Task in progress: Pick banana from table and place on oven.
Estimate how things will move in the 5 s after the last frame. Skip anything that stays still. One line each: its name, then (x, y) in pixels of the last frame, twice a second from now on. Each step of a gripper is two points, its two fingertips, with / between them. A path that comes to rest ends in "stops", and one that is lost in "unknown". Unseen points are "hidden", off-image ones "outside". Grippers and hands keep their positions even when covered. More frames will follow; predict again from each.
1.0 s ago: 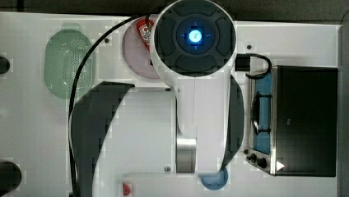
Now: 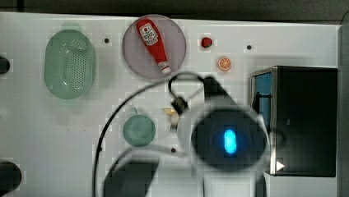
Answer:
peeled yellow banana: (176, 116) (176, 116) (176, 116) hidden hidden hidden hidden (224, 72) (277, 103) hidden hidden
gripper: (207, 140)/(183, 111) (199, 132)/(183, 112) (192, 125)/(176, 107) (189, 131)/(174, 114) (186, 126)/(178, 118) (184, 118)/(178, 111) (189, 107)/(182, 99) (227, 89)/(218, 77) (288, 116)/(280, 105) (301, 126)/(294, 116) (311, 128)/(293, 107)

